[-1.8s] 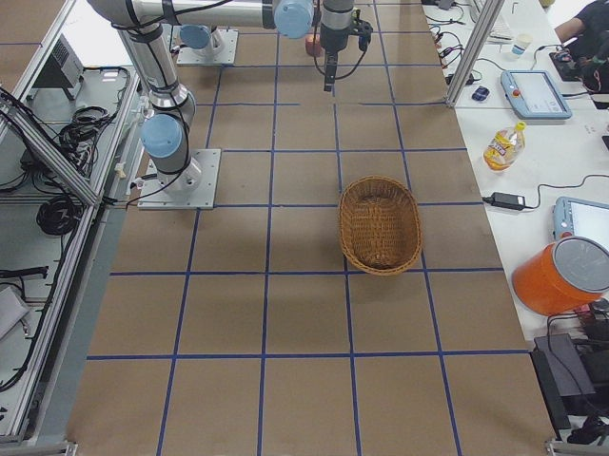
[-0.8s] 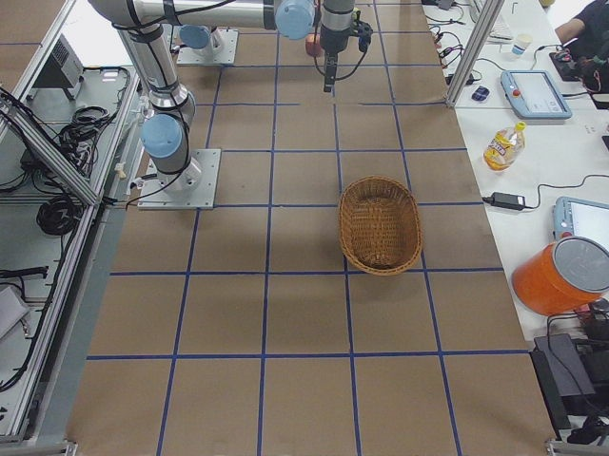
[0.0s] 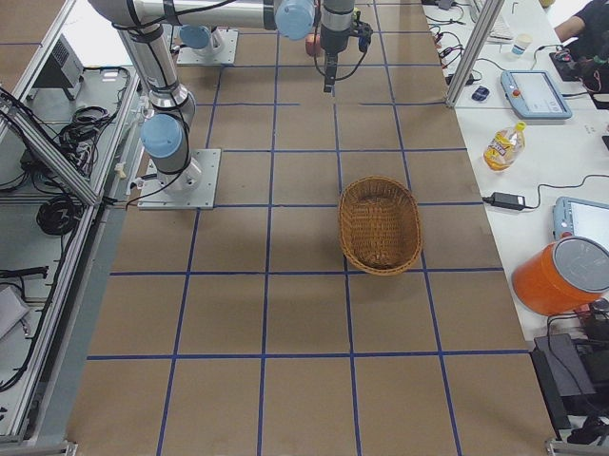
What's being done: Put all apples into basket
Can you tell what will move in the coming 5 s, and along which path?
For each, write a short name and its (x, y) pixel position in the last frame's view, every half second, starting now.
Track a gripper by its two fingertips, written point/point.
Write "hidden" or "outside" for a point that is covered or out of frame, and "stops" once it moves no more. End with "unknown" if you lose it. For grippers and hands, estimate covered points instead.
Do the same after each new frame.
red-yellow apple: (314, 45) (314, 45) (314, 45) (314, 45) (314, 45) (314, 45) hidden hidden hidden hidden (333, 95)
robot's left gripper: outside outside outside/(333, 0) (323, 9)/(326, 21) (319, 23)/(322, 34) (314, 33)/(318, 43) (310, 39)/(313, 48) (319, 34)/(322, 42) (330, 51)/(335, 59) (332, 84)/(336, 92) (336, 74)/(341, 84)
robot's right gripper: (328, 72)/(327, 91) (328, 72)/(327, 91) (328, 72)/(327, 91) (328, 72)/(327, 91) (326, 75)/(325, 94) (326, 75)/(324, 94) (326, 75)/(325, 94) (326, 75)/(325, 94) (329, 75)/(328, 94) (339, 76)/(338, 95) (340, 88)/(339, 107)

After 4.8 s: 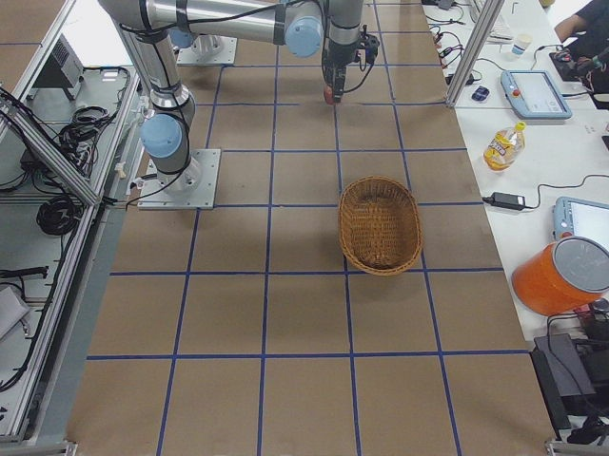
red-yellow apple: (332, 94) (334, 96) (336, 98) (336, 99) (336, 99) (340, 104) (348, 111) (355, 119) (364, 165) (373, 205) (381, 238)
dark red apple: hidden hidden hidden hidden (313, 15) (317, 15) (323, 15) (329, 15) (336, 43) (340, 69) (347, 91)
robot's left gripper: (330, 88)/(335, 97) (346, 37)/(350, 46) outside/(344, 1) outside (320, 3)/(319, 11) (313, 9)/(310, 17) (322, 6)/(319, 13) (329, 11)/(327, 18) (333, 37)/(333, 45) (341, 67)/(343, 77) (341, 82)/(344, 93)
robot's right gripper: (337, 84)/(336, 103) (347, 88)/(347, 107) (351, 76)/(349, 94) (343, 78)/(341, 95) (340, 86)/(337, 102) (339, 90)/(337, 105) (343, 82)/(340, 96) (358, 101)/(355, 116) (366, 153)/(369, 171) (375, 209)/(381, 228) (383, 229)/(390, 248)

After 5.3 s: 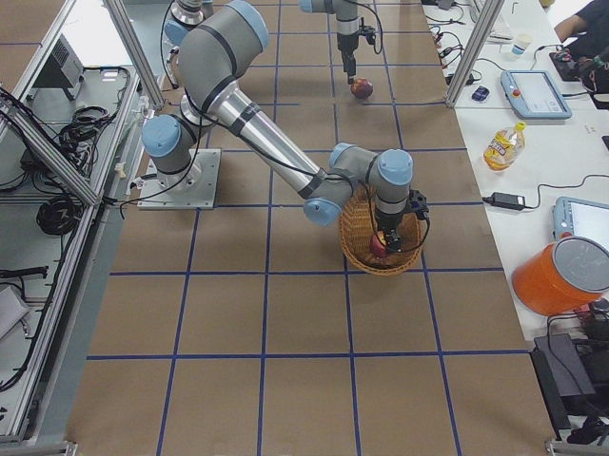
dark red apple: (362, 88) (358, 93) hidden (360, 90) (360, 90) (360, 90) (360, 90) (361, 90) (363, 89) (369, 109) (381, 150)
robot's left gripper: (346, 73)/(350, 84) (360, 24)/(365, 31) outside outside outside/(354, 5) (349, 6)/(355, 12) (344, 13)/(349, 18) (343, 11)/(347, 15) (339, 14)/(343, 17) (334, 37)/(340, 40) (338, 75)/(344, 80)
robot's right gripper: (382, 232)/(390, 252) (377, 211)/(386, 235) (371, 137)/(380, 158) (366, 82)/(370, 101) (360, 73)/(362, 90) (359, 69)/(361, 86) (358, 76)/(359, 92) (356, 82)/(356, 98) (355, 81)/(356, 96) (367, 93)/(365, 108) (382, 141)/(381, 160)

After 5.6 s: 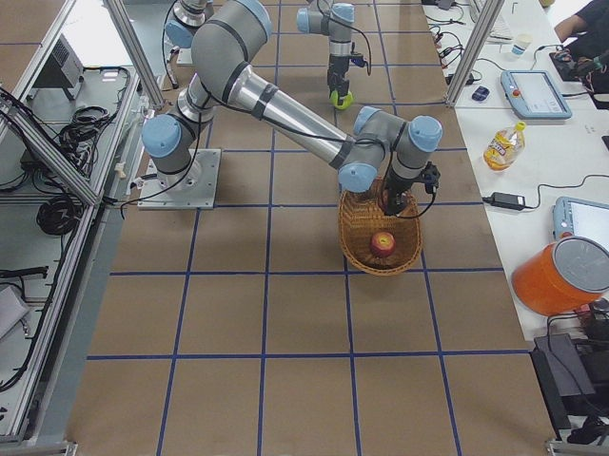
dark red apple: (395, 200) (385, 214) (382, 220) (383, 221) stops
robot's left gripper: (333, 97)/(340, 103) (343, 76)/(353, 82) (347, 32)/(352, 39) outside/(325, 2) outside outside outside outside stops
robot's right gripper: (387, 193)/(387, 214) (382, 207)/(382, 228) (381, 202)/(381, 226) (383, 154)/(385, 177) (374, 98)/(375, 117) (363, 79)/(361, 96) (353, 76)/(355, 93) (349, 84)/(352, 100) (343, 92)/(345, 108) (339, 95)/(341, 109) (348, 91)/(349, 105)

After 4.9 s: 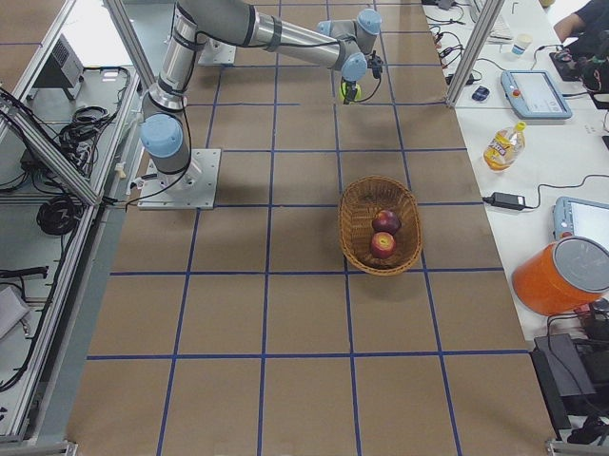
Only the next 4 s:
green apple: (350, 92) (362, 127) (374, 162) (380, 190) (370, 195) (364, 199) stops
robot's right gripper: (345, 90)/(347, 103) (364, 121)/(365, 137) (375, 165)/(378, 182) (375, 185)/(377, 203) (374, 178)/(377, 201) (363, 126)/(365, 147) (333, 70)/(331, 91) (316, 68)/(313, 88) (316, 63)/(314, 82)

